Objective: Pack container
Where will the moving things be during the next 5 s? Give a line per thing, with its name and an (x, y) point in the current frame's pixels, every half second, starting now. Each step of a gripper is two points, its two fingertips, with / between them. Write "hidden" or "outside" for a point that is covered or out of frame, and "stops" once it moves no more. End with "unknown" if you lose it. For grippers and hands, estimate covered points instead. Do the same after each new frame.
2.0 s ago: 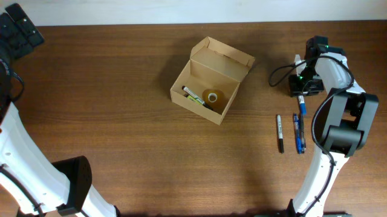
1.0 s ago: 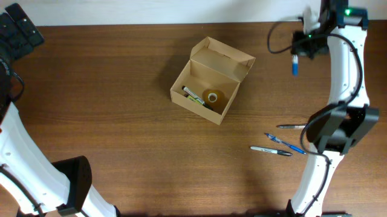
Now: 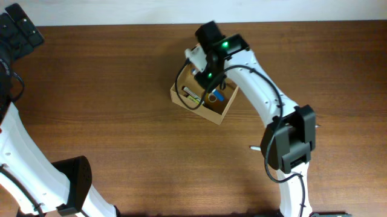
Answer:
white marker with blue cap: (209, 87) (204, 94) (199, 95) stops
robot's right gripper: (205, 84)/(205, 84) (201, 94)/(203, 91) (203, 92)/(209, 85) (300, 56)/(316, 51) (277, 114)/(290, 110) (266, 133)/(277, 128) (265, 142)/(274, 133) (265, 149)/(274, 140) (264, 154)/(272, 146) (264, 158)/(271, 151) (266, 148)/(267, 148)

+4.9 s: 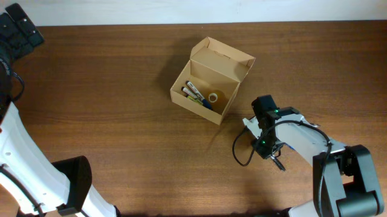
white marker with black cap: (270, 156) (265, 136) hidden (216, 82) (213, 87) (213, 95) (213, 98) stops
robot's right gripper: (266, 150)/(267, 149) (262, 131)/(262, 131) (247, 67)/(247, 67) (212, 71)/(213, 71) (205, 84)/(205, 84) (205, 92)/(210, 83) (253, 50)/(265, 39) (283, 108)/(293, 102) (283, 137)/(291, 129) (281, 138)/(288, 131) (280, 145)/(286, 139)

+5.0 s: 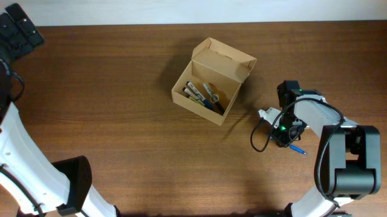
blue ballpoint pen: (285, 143) (287, 140) (287, 139) (270, 124) (242, 103) (215, 83) (212, 86) stops
robot's right gripper: (280, 145)/(286, 139) (281, 139)/(285, 135) (283, 134)/(283, 134) (265, 112)/(265, 112) (245, 82)/(245, 82) (213, 76)/(213, 76) (207, 80)/(207, 80) (206, 86)/(212, 78) (262, 37)/(278, 29) (308, 98)/(321, 103) (302, 109)/(305, 117)

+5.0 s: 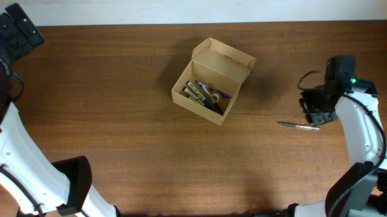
dark and silver pen: (299, 126) (299, 126) (299, 126) (299, 126) (300, 127) (300, 128) (301, 131) (301, 134) (309, 109) (298, 67) hidden
robot's right gripper: (302, 109)/(305, 117) (296, 128)/(297, 141) (302, 127)/(301, 139) (302, 123)/(301, 133) (299, 119)/(298, 129) (297, 122)/(297, 133) (297, 132)/(298, 138) (300, 134)/(300, 134) (306, 110)/(306, 110) (292, 57)/(292, 57) (227, 60)/(227, 60)

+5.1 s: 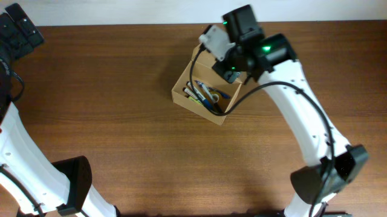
cardboard box with hinged lid: (213, 81) (213, 81) (213, 81) (213, 81) (213, 81) (213, 81) (213, 81) (213, 81) (213, 81) (212, 81) (205, 80)
robot's left gripper: outside/(20, 21) outside/(20, 21) outside/(20, 21) outside/(20, 21) outside/(32, 11) (64, 48)/(84, 42) (111, 63)/(127, 59) stops
robot's right gripper: (221, 62)/(221, 61) (214, 78)/(214, 78) (206, 89)/(212, 80) (207, 69)/(216, 58) (283, 29)/(292, 27) (279, 54)/(279, 54) (259, 73)/(259, 73) (248, 60)/(248, 60) (269, 68)/(269, 68) (255, 72)/(255, 72) (236, 71)/(236, 71)

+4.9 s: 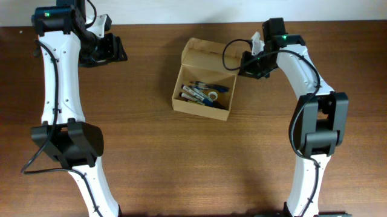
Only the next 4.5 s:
white marker with blue cap: (197, 96) (190, 99) (190, 99) (191, 99) (193, 99) (192, 99) (192, 100) (190, 101) hidden hidden
blue ballpoint pen: (207, 89) (199, 90) (199, 90) (200, 90) (204, 91) (202, 90) (202, 91) (200, 92) hidden hidden
dark and silver pen: (209, 85) (200, 87) (200, 87) (201, 87) (205, 88) (203, 87) (203, 88) (201, 88) hidden hidden
cardboard box with hinged lid: (207, 80) (198, 81) (198, 81) (199, 81) (202, 81) (201, 77) (201, 75) (198, 83) (197, 97) (197, 97)
robot's left gripper: (110, 61)/(127, 58) (109, 57)/(127, 54) (151, 53)/(151, 53) (177, 52)/(177, 52) (177, 57)/(177, 57) (180, 50)/(180, 50) (180, 34)/(180, 34) (181, 35)/(181, 35) (181, 57)/(181, 57) (179, 59)/(179, 59)
robot's right gripper: (238, 72)/(238, 72) (228, 73)/(228, 73) (252, 65)/(252, 65) (247, 65)/(247, 65) (235, 72)/(235, 72) (225, 64)/(225, 64) (225, 62)/(225, 62) (228, 60)/(228, 60) (221, 72)/(221, 72) (220, 95)/(220, 95)

